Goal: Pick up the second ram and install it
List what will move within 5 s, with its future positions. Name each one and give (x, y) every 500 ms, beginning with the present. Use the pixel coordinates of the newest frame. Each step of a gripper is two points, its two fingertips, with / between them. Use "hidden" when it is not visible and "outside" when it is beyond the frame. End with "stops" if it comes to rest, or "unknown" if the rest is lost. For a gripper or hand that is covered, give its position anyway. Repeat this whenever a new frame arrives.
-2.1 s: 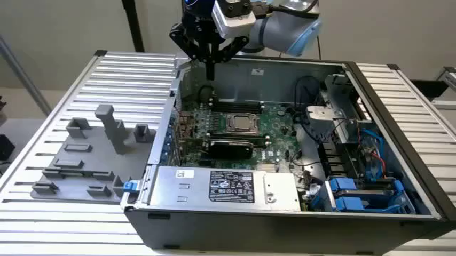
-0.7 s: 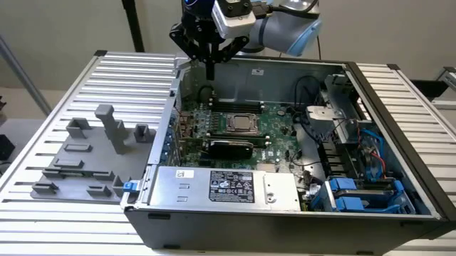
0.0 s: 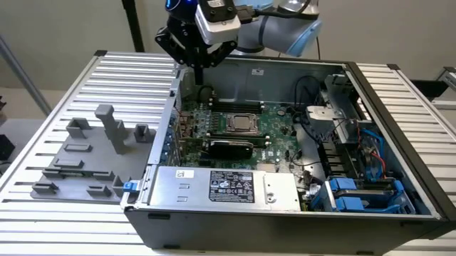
gripper: (200, 81)/(200, 81) (187, 84)/(187, 84) (174, 86)/(174, 86) (161, 87)/(161, 87) (148, 89)/(148, 89) (135, 91)/(135, 91) (123, 94)/(123, 94) (111, 98)/(111, 98) (99, 101)/(99, 101) (87, 104)/(87, 104) (75, 107)/(75, 107)

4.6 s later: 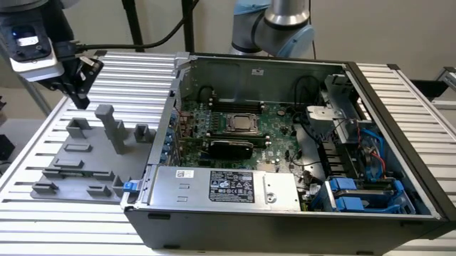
gripper: (85, 104)/(85, 104) (73, 107)/(73, 107) (62, 111)/(62, 111) (56, 116)/(56, 116) (54, 118)/(54, 118) (54, 118)/(54, 118) (54, 118)/(54, 118) (54, 118)/(54, 118) (55, 121)/(55, 121) stops

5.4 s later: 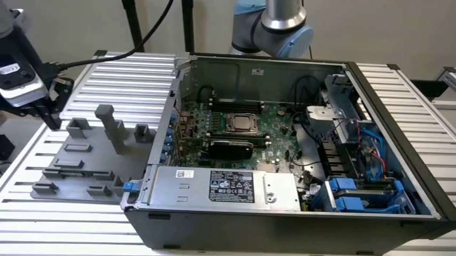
gripper: (56, 125)/(56, 125) (57, 126)/(57, 126) (57, 127)/(57, 127) (58, 129)/(58, 129) (58, 130)/(58, 130) (58, 132)/(58, 132) (59, 133)/(59, 133) (59, 134)/(59, 134) (59, 136)/(59, 136) stops

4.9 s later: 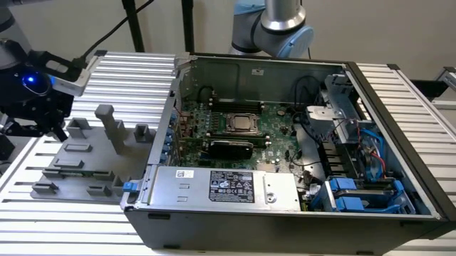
gripper: (60, 138)/(60, 138) (60, 139)/(60, 139) (60, 140)/(60, 140) (61, 142)/(61, 142) (62, 144)/(62, 144) (64, 147)/(64, 147) (66, 151)/(66, 151) (67, 153)/(67, 153) (69, 151)/(64, 160) (76, 139)/(56, 173) (78, 142)/(58, 176)

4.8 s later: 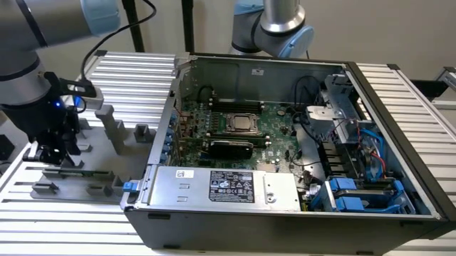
gripper: (77, 141)/(57, 174) (78, 144)/(59, 178) (79, 148)/(60, 182) (81, 149)/(62, 184) (82, 151)/(64, 186) (84, 153)/(67, 187) (85, 155)/(68, 189) (85, 155)/(68, 189) (85, 155)/(68, 189) (79, 174)/(79, 174) (79, 174)/(79, 174)

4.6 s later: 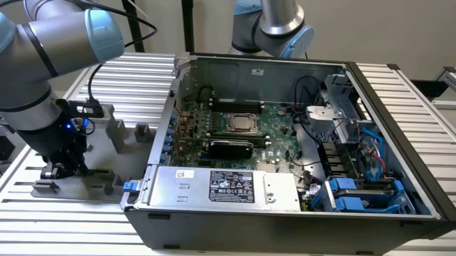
green RAM stick: (78, 172) (77, 172) (77, 171) (77, 171) (74, 166) (71, 161) (67, 156) (63, 150) (63, 143) (64, 135) (65, 126)
gripper: (79, 174)/(79, 174) (79, 174)/(79, 174) (79, 174)/(79, 174) (79, 174)/(79, 174) (78, 172)/(78, 172) (74, 166)/(74, 166) (70, 160)/(70, 160) (66, 152)/(66, 152) (64, 145)/(64, 145) (65, 136)/(65, 136) (67, 127)/(67, 127)

